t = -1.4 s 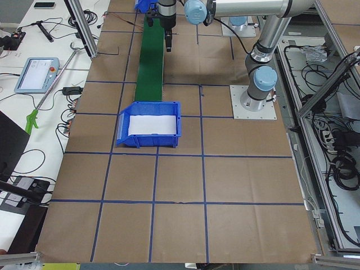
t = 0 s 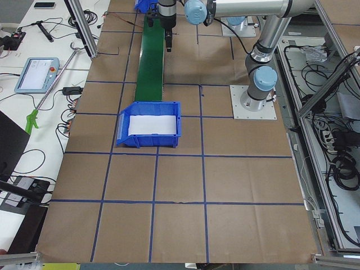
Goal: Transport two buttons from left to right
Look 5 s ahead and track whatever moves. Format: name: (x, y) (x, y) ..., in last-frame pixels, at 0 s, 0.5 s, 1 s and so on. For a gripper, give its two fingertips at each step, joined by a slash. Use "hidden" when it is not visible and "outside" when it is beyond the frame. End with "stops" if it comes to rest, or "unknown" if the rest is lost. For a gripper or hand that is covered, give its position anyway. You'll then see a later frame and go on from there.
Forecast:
robot's right gripper: outside (154, 1)/outside (155, 2)/outside (155, 1)/outside outside outside outside outside outside outside outside

